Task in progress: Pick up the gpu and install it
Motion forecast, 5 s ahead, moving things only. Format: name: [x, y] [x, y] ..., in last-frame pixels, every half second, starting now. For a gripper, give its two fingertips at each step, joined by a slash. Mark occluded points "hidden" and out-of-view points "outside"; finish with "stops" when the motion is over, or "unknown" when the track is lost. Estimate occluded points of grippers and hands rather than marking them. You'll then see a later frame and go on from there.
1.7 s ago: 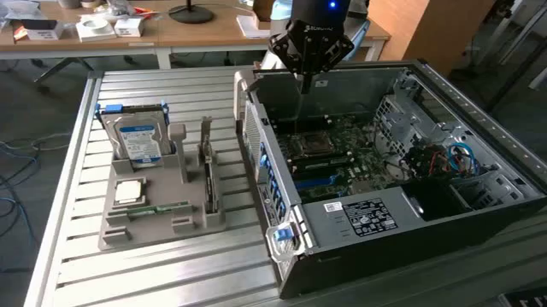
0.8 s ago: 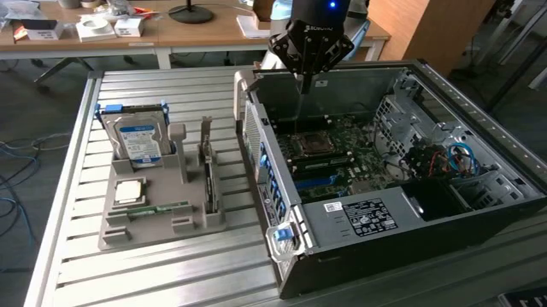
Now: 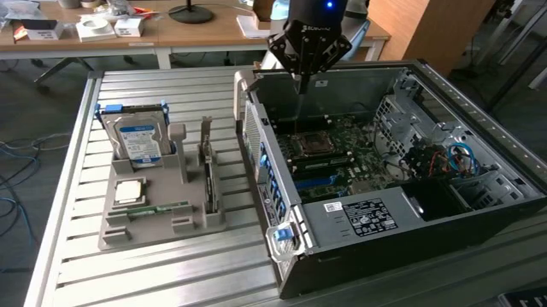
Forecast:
gripper: [301, 90]/[300, 90] [295, 91]/[294, 91] [288, 92]/[288, 92] [282, 92]/[282, 92] [276, 93]/[276, 93] [270, 93]/[270, 93] [264, 94]/[264, 94] [258, 95]/[257, 95] [251, 95]/[250, 95] [243, 96]/[243, 96] [236, 97]/[236, 97]

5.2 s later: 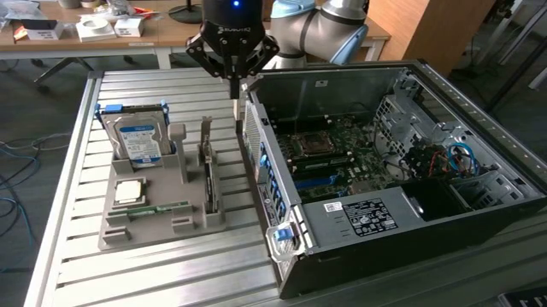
gripper: [234, 97]/[234, 97] [228, 98]/[228, 98] [223, 98]/[222, 98] [218, 99]/[218, 99] [213, 100]/[213, 100] [211, 100]/[210, 100] [209, 101]/[209, 101] [205, 103]/[205, 103] [203, 105]/[203, 105] [202, 107]/[201, 107] [200, 109]/[200, 109]

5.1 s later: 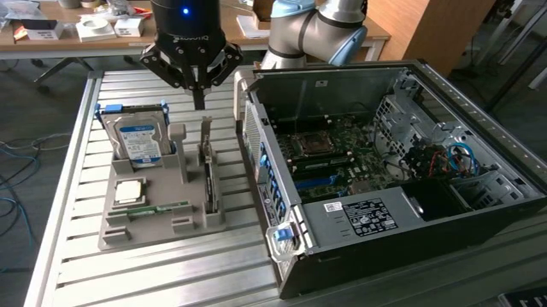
gripper: [200, 109]/[200, 109] [200, 109]/[200, 109] [200, 114]/[200, 114] [201, 115]/[200, 115] [201, 115]/[200, 116] [201, 119]/[200, 119] [201, 123]/[200, 123] [200, 127]/[200, 128] stops

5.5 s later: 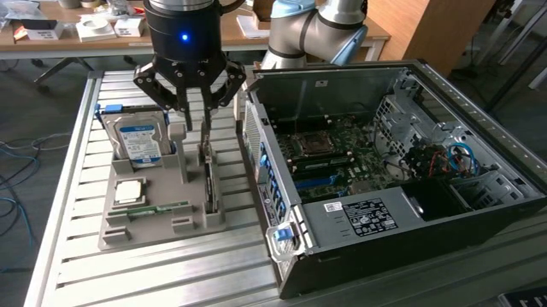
gripper: [205, 129]/[195, 129] [211, 128]/[189, 129] [211, 129]/[189, 131] [212, 134]/[190, 136] [212, 138]/[191, 140] [213, 142]/[192, 144] [213, 145]/[192, 147] [213, 147]/[193, 149] [213, 151]/[193, 152] stops

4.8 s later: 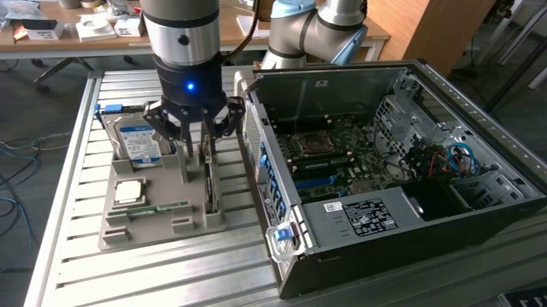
gripper: [213, 153]/[194, 155] [214, 156]/[194, 158] [214, 159]/[195, 161] [214, 160]/[195, 163] [216, 161]/[197, 163] [217, 162]/[198, 164] [217, 165]/[198, 167] [217, 166]/[198, 168] [218, 167]/[200, 169] stops

